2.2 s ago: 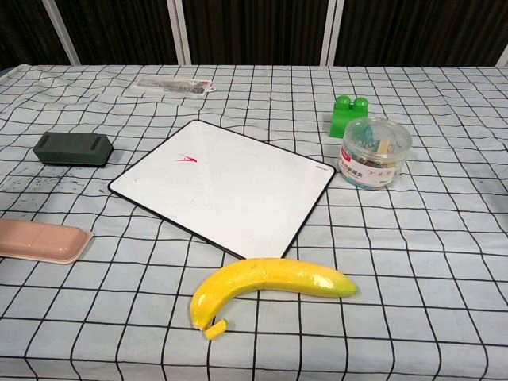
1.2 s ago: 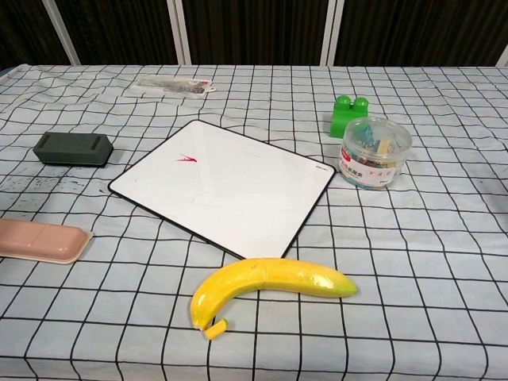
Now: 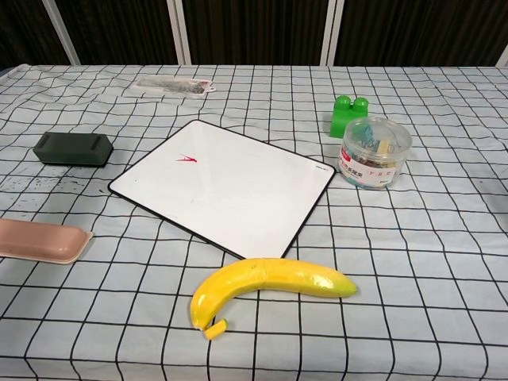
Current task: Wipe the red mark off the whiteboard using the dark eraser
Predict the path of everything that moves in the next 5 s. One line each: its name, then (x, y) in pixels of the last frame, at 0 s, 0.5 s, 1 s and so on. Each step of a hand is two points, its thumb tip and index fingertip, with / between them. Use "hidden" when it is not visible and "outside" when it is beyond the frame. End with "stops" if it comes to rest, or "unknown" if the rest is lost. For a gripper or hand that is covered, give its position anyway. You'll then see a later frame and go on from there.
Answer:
dark eraser: (73, 149) (73, 149) (73, 149) (73, 149) (73, 149) (73, 150) (74, 139) (89, 113) (130, 100) (166, 119) (178, 139)
five-fingered robot hand: outside (1, 120)/(25, 57) (30, 139)/(52, 88) (48, 152)/(68, 113) (59, 157)/(75, 127) (57, 158)/(77, 134) (56, 146)/(79, 124) (69, 121)/(94, 98) (110, 107)/(135, 84) (148, 125)/(172, 102) (162, 145)/(183, 123)

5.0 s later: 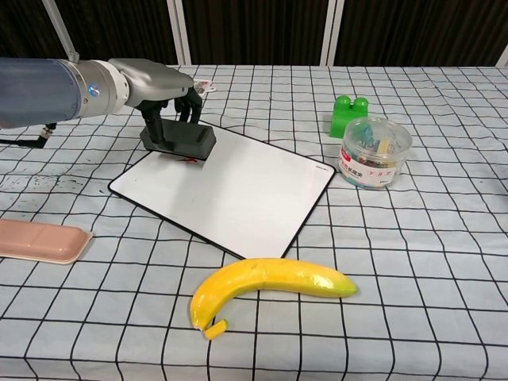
dark eraser: (178, 139) (190, 142) (194, 148) (186, 155) (187, 150) (192, 139) (141, 126) (55, 110) (56, 126) (75, 143) (74, 144)
five-fingered robot hand: (162, 145)/(183, 123) (174, 148)/(194, 126) (177, 153)/(199, 132) (169, 161)/(192, 139) (171, 156)/(193, 134) (176, 146)/(197, 124) (121, 134)/(147, 111) (28, 118)/(62, 96) (32, 136)/(62, 112) (57, 144)/(89, 109) (58, 137)/(101, 87)

